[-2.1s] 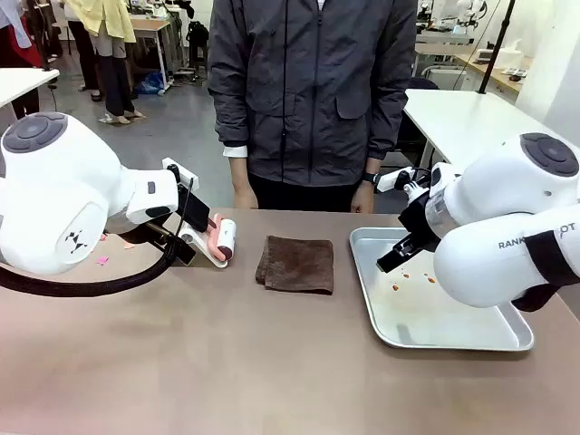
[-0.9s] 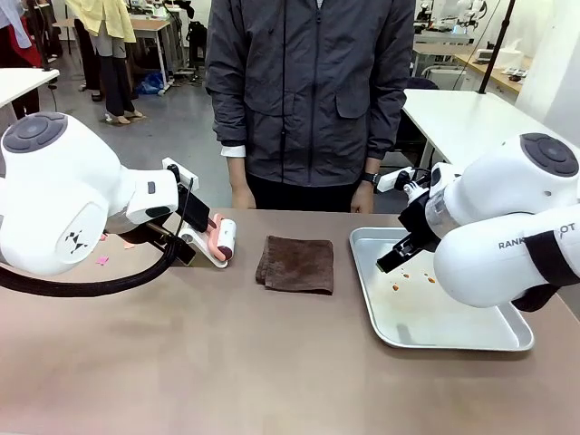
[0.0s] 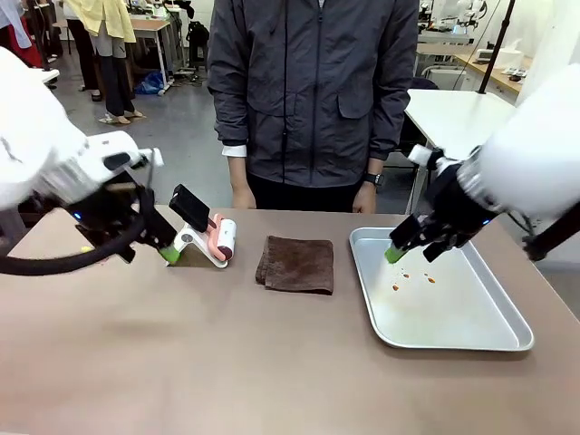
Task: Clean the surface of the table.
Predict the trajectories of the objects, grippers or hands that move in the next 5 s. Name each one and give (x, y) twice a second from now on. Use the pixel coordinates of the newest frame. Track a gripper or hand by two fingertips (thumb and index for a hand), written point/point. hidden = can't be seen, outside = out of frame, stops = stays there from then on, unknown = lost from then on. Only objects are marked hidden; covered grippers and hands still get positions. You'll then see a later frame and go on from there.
robot's left gripper: (176, 263)/(137, 260) (120, 166)/(98, 201) (18, 166)/(9, 209) outside outside (4, 155)/outside (95, 146)/(78, 181) (171, 182)/(144, 205) (168, 195)/(139, 218) (169, 194)/(141, 219) (186, 183)/(159, 209)
robot's right gripper: (425, 259)/(388, 259) (465, 237)/(440, 203) (571, 213)/(567, 163) outside outside outside (498, 218)/(472, 189) (389, 247)/(357, 222) (349, 273)/(318, 247) (348, 277)/(317, 251) (349, 278)/(315, 259)

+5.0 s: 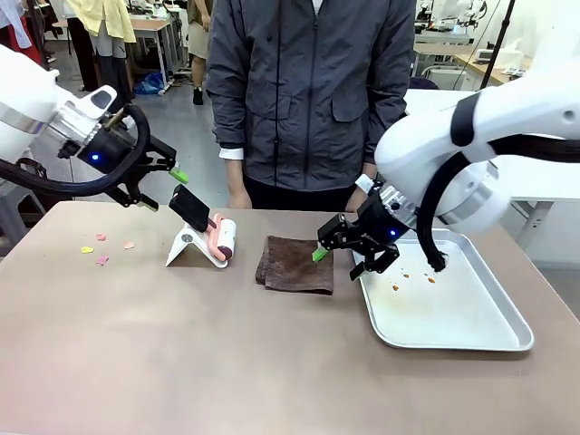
pink lint roller with black handle: (208, 225) (208, 225) (208, 225) (208, 225) (208, 225) (208, 225) (208, 225) (208, 225) (211, 214) (207, 190) (146, 186)
brown cloth: (296, 265) (296, 265) (296, 265) (296, 265) (296, 265) (296, 265) (296, 265) (295, 265) (299, 258) (315, 237) (361, 245)
robot's left gripper: (186, 183)/(159, 209) (200, 190)/(171, 213) (203, 192)/(174, 215) (202, 194)/(172, 217) (201, 194)/(172, 217) (197, 205)/(186, 214) (192, 207)/(192, 208) (196, 205)/(188, 210) (196, 197)/(190, 203) (195, 171)/(189, 178) (107, 163)/(107, 173)
robot's right gripper: (349, 278)/(315, 259) (338, 265)/(304, 249) (329, 267)/(296, 252) (333, 267)/(299, 253) (339, 268)/(304, 256) (329, 269)/(307, 260) (325, 270)/(307, 264) (315, 267)/(312, 266) (317, 262)/(315, 261) (314, 200)/(312, 198) (371, 240)/(371, 237)

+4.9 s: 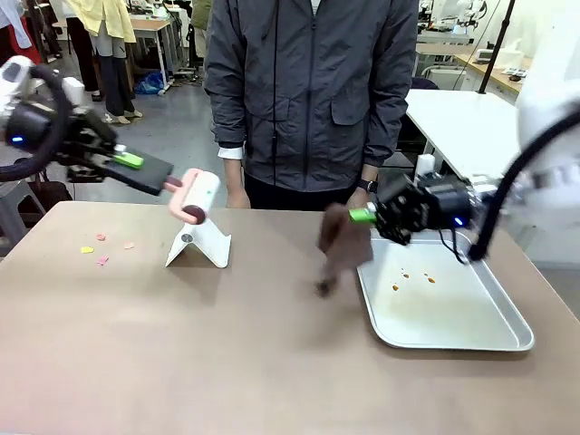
pink lint roller with black handle: (167, 184) (63, 192) (13, 211) (15, 218) (16, 224) stops
brown cloth: (344, 245) (428, 247) (525, 251) (531, 256) (536, 259) (536, 259) (536, 259) (536, 259) (519, 262) (491, 268) (472, 278)
hand on the right: (346, 216)/(353, 226) (346, 216)/(353, 226) (347, 216)/(354, 226) (348, 216)/(355, 226) (347, 209)/(352, 220) (345, 183)/(343, 197) (360, 181)/(374, 200) (375, 179)/(404, 202) stops
robot's left gripper: (134, 165)/(132, 175) (17, 177)/(21, 188) outside outside stops
robot's right gripper: (355, 225)/(355, 223) (446, 222)/(446, 219) (545, 228)/(547, 226) (553, 237)/(555, 235) (553, 237)/(555, 235) (553, 237)/(555, 235) (553, 237)/(555, 235) (553, 237)/(555, 235) (531, 238)/(532, 236) (498, 250)/(497, 249) (475, 260)/(473, 260)

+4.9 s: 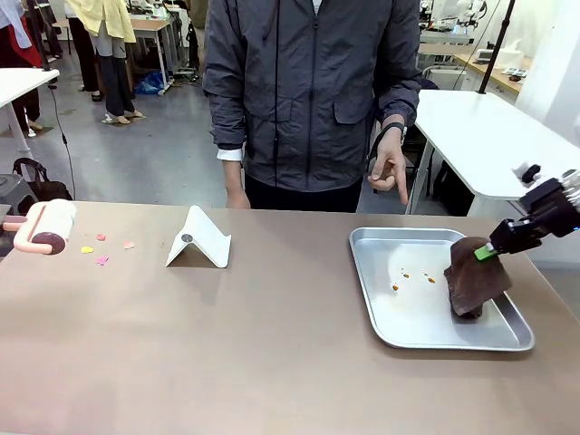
brown cloth: (476, 276) (455, 285) (437, 284) (410, 281) (394, 285) (407, 282) (427, 280) (451, 279) (435, 243) (472, 235) (483, 238)
hand on the left: (249, 214)/(242, 225) (249, 215)/(242, 226) (249, 215)/(242, 226) (248, 215)/(241, 226) (233, 216)/(226, 227) (227, 219)/(220, 230) (231, 218)/(224, 229) (242, 215)/(235, 226) (255, 210)/(248, 221) stops
hand on the right: (372, 179)/(405, 203) (372, 179)/(405, 204) (372, 180)/(405, 205) (346, 182)/(345, 196) (349, 215)/(356, 226) (348, 219)/(356, 229) (348, 218)/(355, 228) (347, 215)/(354, 225) (352, 213)/(359, 223) stops
robot's right gripper: (481, 257)/(479, 257) (452, 273)/(450, 273) (423, 272)/(422, 272) (389, 273)/(388, 272) (372, 281)/(371, 280) (382, 277)/(381, 277) (425, 274)/(424, 273) (447, 269)/(445, 268) (438, 225)/(438, 224) (489, 211)/(491, 208) (496, 217)/(498, 214)

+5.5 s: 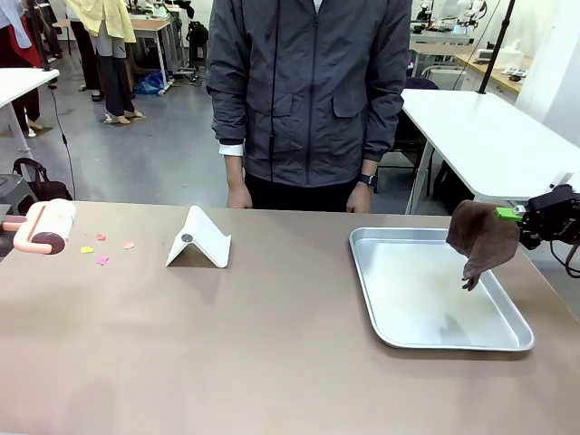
pink lint roller with black handle: (16, 224) (16, 224) (14, 224) (13, 231) (36, 245) (41, 241) (51, 239) (67, 235) (88, 229) (99, 226) (107, 224)
yellow paper scrap: (87, 249) (87, 249) (87, 249) (87, 249) (87, 249) (87, 249) hidden hidden (104, 230) (123, 225) (136, 223)
coral pink paper scrap: (101, 237) (101, 237) (101, 237) (101, 237) (101, 237) (101, 237) (101, 237) hidden hidden hidden (121, 217)
robot's left gripper: outside outside outside outside (7, 232)/(1, 241) (7, 226)/(1, 234) (18, 226)/(12, 235) (38, 223)/(32, 230) (60, 218)/(54, 226) (77, 215)/(71, 222) (84, 213)/(78, 221)

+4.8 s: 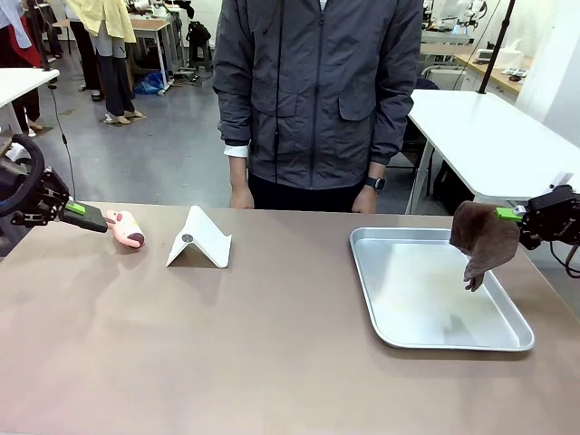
pink lint roller with black handle: (106, 225) (105, 225) (90, 229) (69, 225) (48, 206) (22, 220) (14, 233) (17, 232) (17, 232) (60, 212) (116, 185)
brown cloth: (485, 241) (485, 241) (485, 241) (485, 241) (485, 241) (485, 241) (485, 241) (485, 241) (485, 241) (444, 229) (391, 212)
yellow paper scrap: (134, 222) (132, 223) (126, 224) hidden (75, 204) (61, 222) (55, 234) (59, 234) (60, 234) (103, 218) (160, 198)
magenta paper scrap: hidden hidden hidden hidden (92, 209) (71, 233) (62, 248) (65, 247) (65, 247) (112, 230) (174, 208)
peach paper scrap: hidden hidden hidden hidden (66, 208) (49, 228) (41, 241) (46, 240) (46, 240) (91, 223) (150, 201)
robot's left gripper: (83, 214)/(77, 221) (84, 212)/(79, 220) (61, 218)/(56, 226) (42, 222)/(36, 230) (8, 184)/(6, 195) outside outside outside outside outside (105, 161)/(101, 173)
robot's right gripper: (495, 217)/(496, 215) (495, 217)/(496, 215) (495, 217)/(496, 215) (495, 217)/(496, 215) (495, 217)/(496, 215) (495, 217)/(496, 215) (495, 217)/(496, 215) (495, 217)/(496, 215) (495, 217)/(496, 215) (489, 210)/(491, 208) (376, 189)/(377, 187)

